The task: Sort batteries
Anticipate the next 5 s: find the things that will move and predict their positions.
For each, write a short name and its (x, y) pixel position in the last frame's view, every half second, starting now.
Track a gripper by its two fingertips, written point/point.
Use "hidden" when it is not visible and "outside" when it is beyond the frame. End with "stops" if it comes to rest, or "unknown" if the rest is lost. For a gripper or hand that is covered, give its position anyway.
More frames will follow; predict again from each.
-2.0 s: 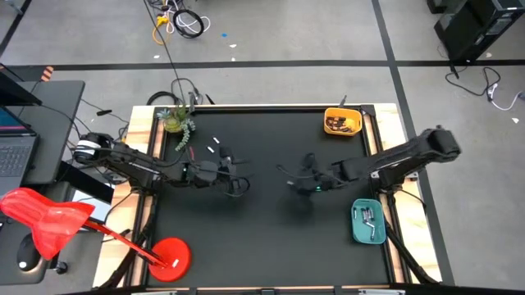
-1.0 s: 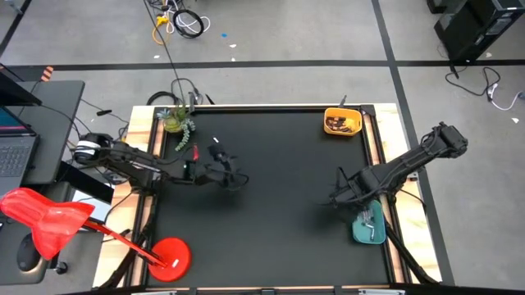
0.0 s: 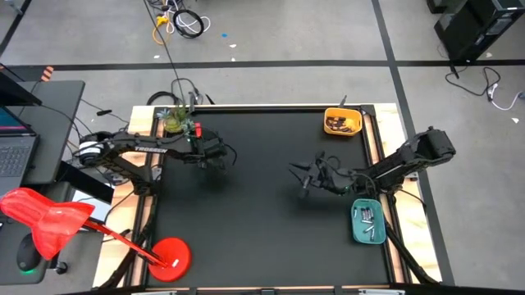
left gripper: (217, 146)/(217, 158) (215, 147)/(214, 156) (214, 147)/(211, 153) (227, 149)/(224, 153) (248, 155)/(245, 159) (263, 161)/(260, 164) (273, 165)/(271, 168) (277, 165)/(274, 171) (270, 161)/(266, 172) (251, 164)/(248, 175) (246, 166)/(243, 177)
right gripper: (289, 163)/(287, 169) (287, 163)/(285, 168) (284, 163)/(283, 167) (284, 161)/(282, 166) (280, 161)/(278, 168) (277, 162)/(275, 171) (277, 163)/(275, 172) (277, 164)/(276, 172) (281, 169)/(281, 173) (326, 189)/(327, 193) (356, 217)/(359, 221)

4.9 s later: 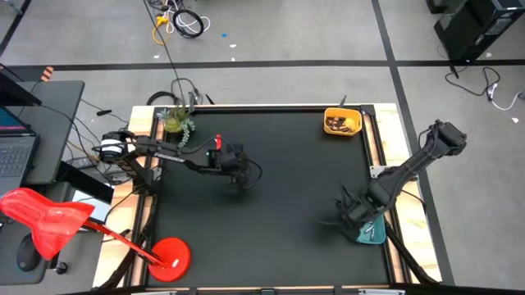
left gripper: (247, 166)/(244, 178) (244, 162)/(241, 174) (231, 152)/(231, 164) (226, 143)/(226, 155) (223, 140)/(220, 151) (220, 138)/(215, 147) (218, 138)/(214, 144) (218, 139)/(215, 143) (241, 149)/(239, 153) (263, 158)/(260, 162) (275, 166)/(273, 169)
right gripper: (355, 216)/(358, 220) (360, 222)/(363, 225) (354, 220)/(365, 227) (312, 161)/(309, 171) (298, 162)/(296, 170) (289, 162)/(288, 169) (289, 162)/(288, 169) (289, 162)/(288, 169) (284, 164)/(282, 170) (280, 164)/(276, 172) (278, 164)/(273, 174)

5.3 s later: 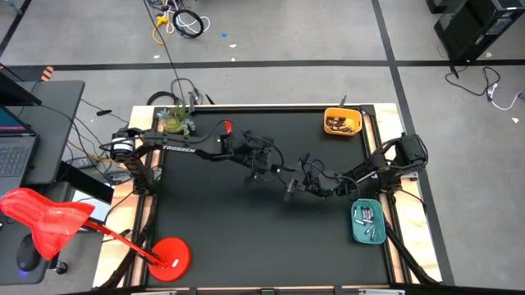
left gripper: (277, 169)/(275, 172) (265, 168)/(262, 175) (253, 166)/(249, 178) (240, 166)/(237, 178) (240, 169)/(238, 180) (226, 160)/(225, 170) (215, 153)/(215, 157) (216, 151)/(216, 155) (213, 150)/(213, 153) (206, 152)/(206, 153) (207, 159)/(207, 160)
right gripper: (278, 166)/(274, 175) (305, 178)/(303, 184) (331, 190)/(332, 194) (361, 212)/(364, 215) (361, 211)/(369, 217) (338, 178)/(335, 187) (323, 174)/(322, 182) (320, 163)/(319, 170) (324, 156)/(323, 163) (328, 150)/(327, 159) (329, 149)/(328, 158)

